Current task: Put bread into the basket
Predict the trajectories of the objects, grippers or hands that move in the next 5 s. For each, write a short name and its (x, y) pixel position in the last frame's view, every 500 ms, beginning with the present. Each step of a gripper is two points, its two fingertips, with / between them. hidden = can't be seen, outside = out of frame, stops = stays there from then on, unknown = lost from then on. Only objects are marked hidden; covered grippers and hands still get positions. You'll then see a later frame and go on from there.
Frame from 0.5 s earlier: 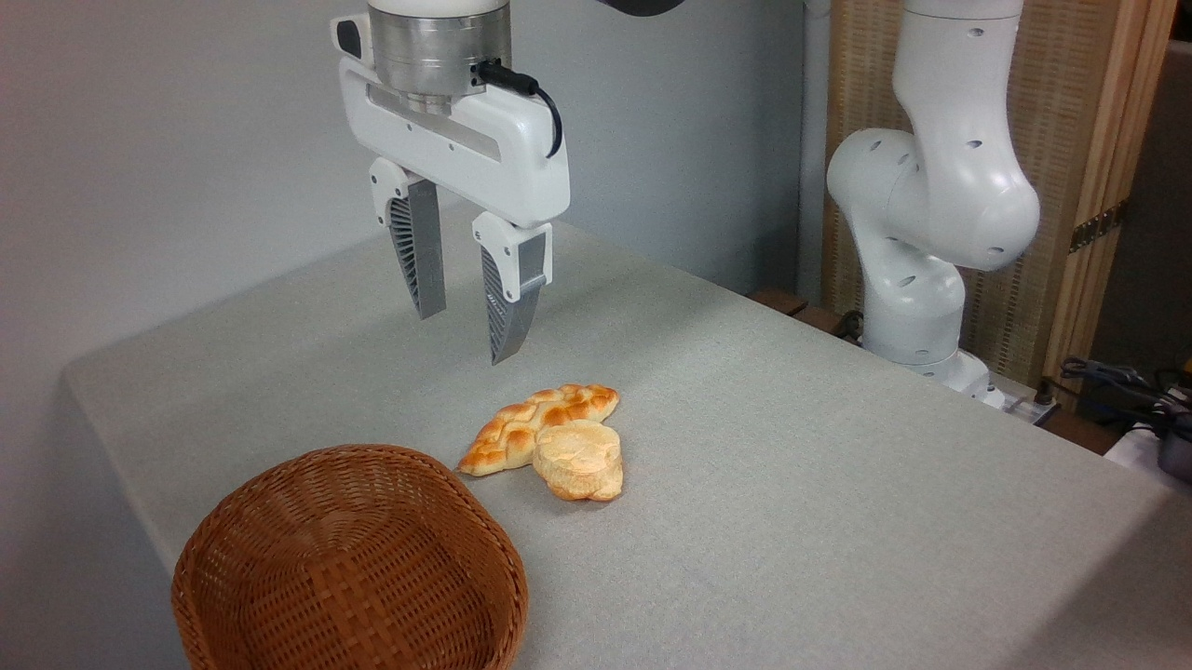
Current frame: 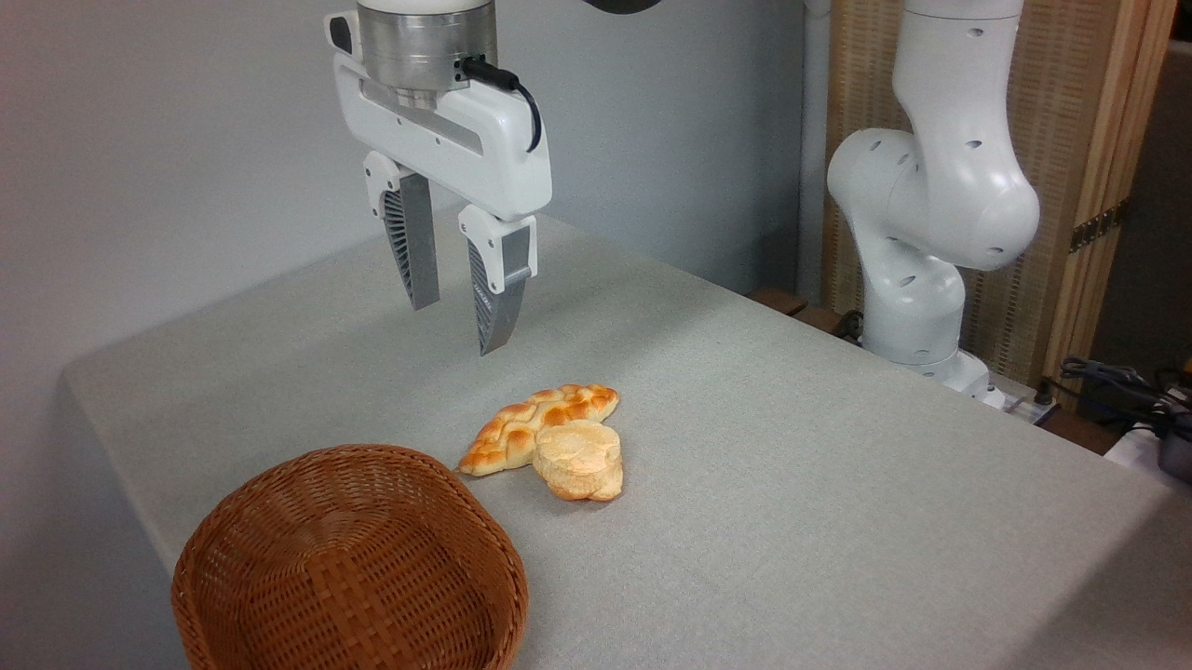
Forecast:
round pale bread roll: (579, 460) (579, 460) (579, 460) (579, 460) (579, 460) (581, 463) (566, 455) (497, 421) (370, 447) (331, 504) (321, 517)
white gripper with grey fingers: (425, 305)/(494, 352) (449, 328)/(514, 373) (473, 350)/(534, 395) (527, 408)/(581, 454) (548, 435)/(594, 482) (555, 448)/(603, 499) (543, 444)/(576, 480) (473, 402)/(505, 441) (351, 417)/(380, 461) (320, 446)/(355, 497) (333, 403)/(375, 457)

